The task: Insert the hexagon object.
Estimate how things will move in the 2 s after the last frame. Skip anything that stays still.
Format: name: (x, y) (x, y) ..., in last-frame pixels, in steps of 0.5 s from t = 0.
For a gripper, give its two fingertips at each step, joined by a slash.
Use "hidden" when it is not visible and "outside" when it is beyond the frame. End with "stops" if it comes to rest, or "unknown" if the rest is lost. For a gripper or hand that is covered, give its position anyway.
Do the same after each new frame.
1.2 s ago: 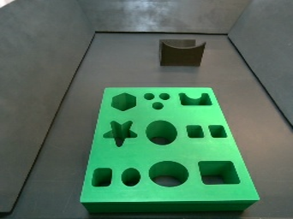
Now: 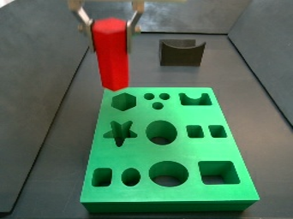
red hexagonal peg: (112, 55) (119, 79) (121, 80) (120, 80) (123, 90)
robot gripper: (93, 52)/(129, 53) (103, 77)/(134, 77) (105, 78)/(136, 78) (104, 78)/(135, 77) (108, 89)/(137, 87)

